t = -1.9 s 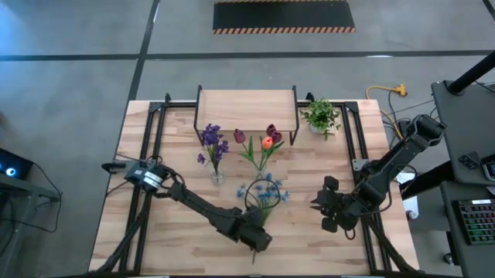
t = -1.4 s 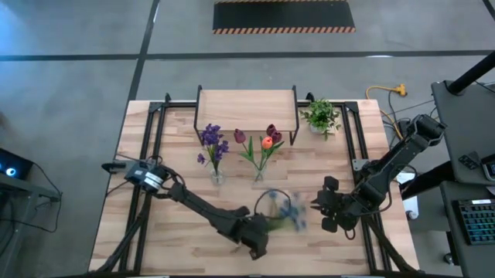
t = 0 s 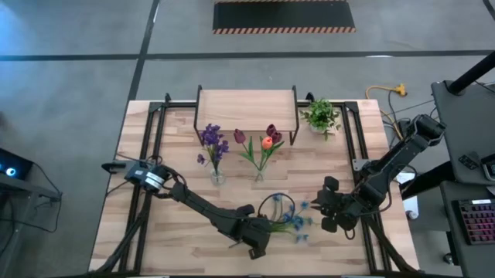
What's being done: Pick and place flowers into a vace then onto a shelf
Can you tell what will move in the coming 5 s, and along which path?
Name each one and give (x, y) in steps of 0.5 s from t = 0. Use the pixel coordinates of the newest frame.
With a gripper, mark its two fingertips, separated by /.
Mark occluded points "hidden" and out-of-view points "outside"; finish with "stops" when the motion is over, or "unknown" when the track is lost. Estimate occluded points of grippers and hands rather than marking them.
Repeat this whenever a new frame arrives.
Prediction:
blue flower bunch: (282, 224) (284, 216) (282, 207) (266, 189) (252, 174) (242, 164) (231, 153) (223, 148) (216, 144) (223, 154) (243, 187)
robot's left gripper: (260, 231)/(261, 234) (265, 226)/(265, 226) (261, 219)/(261, 220) (255, 211)/(255, 211) (235, 197)/(235, 197) (237, 187)/(237, 187) (235, 183)/(235, 183) (228, 179)/(228, 179) (215, 170)/(215, 170) (215, 170)/(215, 170) (233, 212)/(233, 212)

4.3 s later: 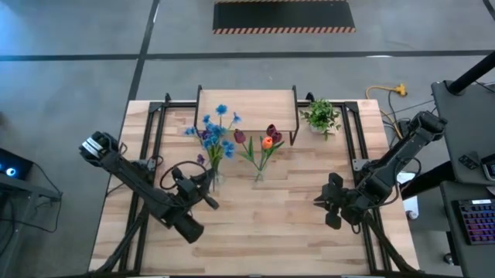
blue flower bunch: (214, 143) (236, 170) (254, 213) (252, 223) (250, 226) (249, 227) (249, 227) (258, 223) (268, 219) (274, 209) (260, 185)
robot's left gripper: (214, 169)/(214, 169) (227, 193)/(227, 193) (231, 223)/(231, 223) (231, 230)/(231, 230) (224, 236)/(224, 236) (221, 233)/(222, 239) (217, 233)/(219, 239) (217, 236)/(217, 236) (232, 231)/(232, 231) (251, 224)/(251, 224) (243, 196)/(243, 196)

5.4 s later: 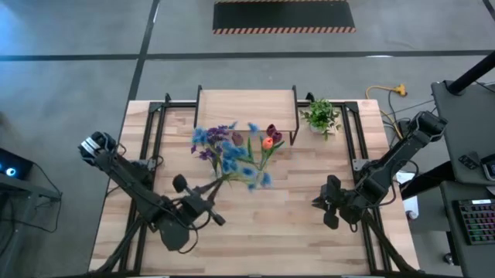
blue flower bunch: (229, 158) (221, 153) (217, 148) (204, 137) (206, 137) (206, 134) (204, 131) (208, 135) (215, 150) (220, 162) (221, 168)
robot's left gripper: (222, 178)/(222, 178) (221, 178)/(221, 178) (217, 172)/(217, 172) (207, 164)/(207, 164) (211, 164)/(211, 164) (211, 161)/(211, 161) (212, 158)/(212, 158) (216, 161)/(217, 161) (216, 160)/(221, 163) (223, 168)/(231, 174) (222, 171)/(228, 177)

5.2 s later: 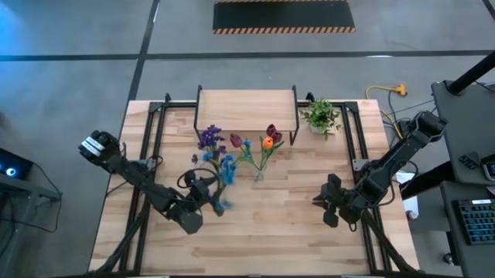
robot's left gripper: (222, 176)/(227, 182) (222, 186)/(226, 193) (215, 189)/(219, 195) (209, 194)/(212, 201) (205, 193)/(208, 200) (196, 203)/(199, 209) (178, 187)/(182, 192) (184, 187)/(187, 192) (187, 186)/(191, 191) stops
robot's right gripper: (313, 203)/(313, 201) (313, 203)/(313, 200) (313, 203)/(313, 200) (312, 203)/(313, 200) (312, 202)/(313, 200) (311, 204)/(311, 202) (300, 185)/(301, 184) (292, 170)/(294, 168) (282, 173)/(284, 169) (269, 175)/(274, 166) (257, 176)/(264, 165)

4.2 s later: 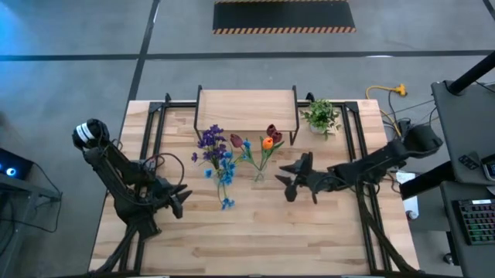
blue flower bunch: (224, 171) (224, 171) (224, 171) (225, 173) (225, 174) (226, 175) (231, 173) (236, 171) stops
red and orange tulips: (260, 150) (260, 150) (260, 150) (261, 148) (261, 146) (262, 144) (272, 131) (282, 119) (280, 102) (275, 85) (269, 76)
slim glass vase: (259, 175) (259, 175) (259, 175) (260, 173) (261, 172) (261, 170) (267, 158) (273, 146) (273, 132) (273, 118) (268, 110)
robot's right gripper: (276, 175)/(279, 168) (262, 177)/(269, 166) (255, 174)/(263, 163) (256, 171)/(262, 163) (257, 170)/(261, 163) (259, 166)/(263, 159) (265, 155)/(270, 148) (272, 143)/(277, 136) (269, 128)/(275, 122) (272, 111)/(278, 105) (262, 101)/(268, 95)

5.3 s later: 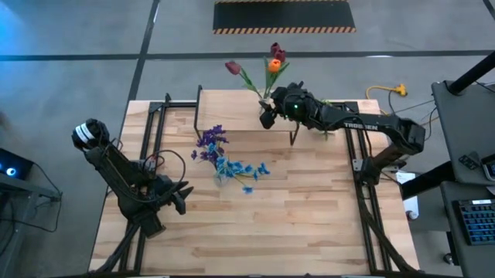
red and orange tulips: (264, 74) (269, 73) (274, 72) stops
robot's left gripper: (188, 183)/(192, 187) (188, 182)/(193, 187) (188, 182)/(193, 186) (189, 182)/(193, 186) (189, 182)/(193, 186) (194, 189)/(198, 195) (202, 182)/(206, 187) (207, 179)/(214, 188) (208, 172)/(220, 184) (215, 168)/(228, 182) (216, 168)/(227, 179)
robot's right gripper: (260, 101)/(266, 95) (262, 101)/(268, 95) (262, 103)/(269, 96) (262, 104)/(270, 95) (269, 104)/(277, 95) (280, 124)/(287, 113) (293, 159)/(298, 146) (298, 181)/(302, 168) stops

